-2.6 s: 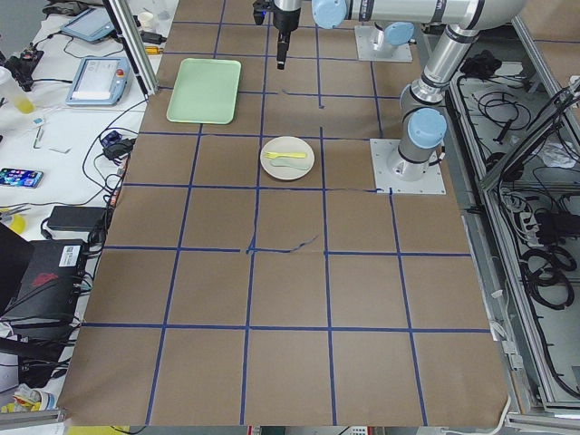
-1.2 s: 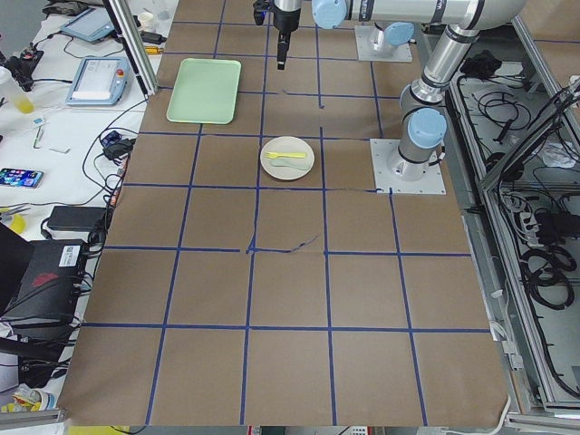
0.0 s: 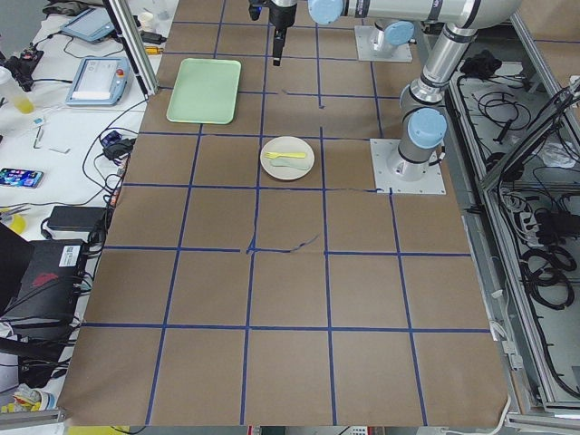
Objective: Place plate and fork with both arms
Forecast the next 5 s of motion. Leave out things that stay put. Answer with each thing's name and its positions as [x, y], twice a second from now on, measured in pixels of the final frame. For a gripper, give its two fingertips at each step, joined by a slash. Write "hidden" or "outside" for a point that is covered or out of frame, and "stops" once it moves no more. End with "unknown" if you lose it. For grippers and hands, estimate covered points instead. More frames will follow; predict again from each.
white round plate: [287, 158] [287, 158] [287, 158] [287, 158] [287, 158] [287, 158] [281, 154] [259, 138] [237, 114] hidden hidden
yellow plastic fork: [285, 155] [285, 155] [285, 155] [285, 155] [285, 155] [285, 155] [279, 151] [261, 140] hidden hidden hidden
pale green spoon: [289, 164] [289, 164] [289, 164] [289, 164] [289, 164] [289, 164] [283, 160] [265, 149] hidden hidden hidden
right gripper: [276, 66]/[276, 63] [277, 89]/[277, 85] [279, 122]/[279, 117] [282, 156]/[282, 149] [284, 184]/[284, 176] [283, 183]/[283, 177] [277, 179]/[277, 174] [255, 165]/[256, 159] [235, 140]/[236, 134] [221, 123]/[222, 118] [210, 113]/[211, 108]

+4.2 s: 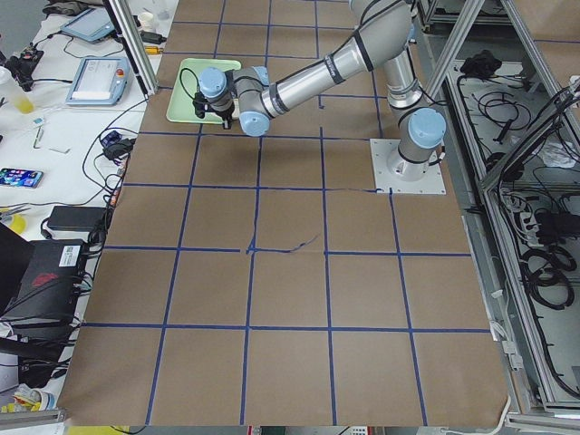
white round plate: [227, 103] hidden hidden hidden [212, 89] stops
right gripper: [227, 129]/[227, 123] [216, 119]/[217, 113] [207, 110]/[208, 105] [214, 116]/[215, 110] [221, 122]/[221, 116] [241, 116]/[241, 110] [261, 103]/[261, 98] [269, 92]/[269, 87] [278, 81]/[278, 76] [282, 77]/[282, 73] [283, 80]/[283, 75]

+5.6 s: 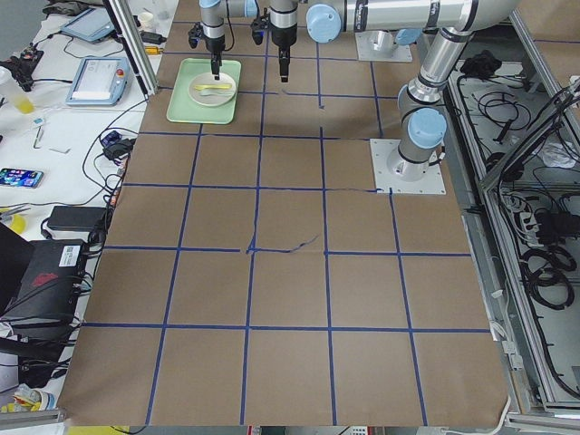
yellow plastic fork: [213, 87] [213, 87] [213, 87] [213, 87] [213, 86] [211, 84] [208, 75] [209, 69] [211, 66] [212, 68] [213, 70]
left gripper: [217, 80]/[217, 74] [219, 84]/[219, 78] [220, 86]/[220, 81] [220, 88]/[220, 84] [221, 89]/[221, 85] [220, 87]/[220, 83] [219, 79]/[219, 74] [219, 72]/[219, 68] [220, 67]/[220, 63] [222, 66]/[222, 61] [225, 65]/[225, 60]

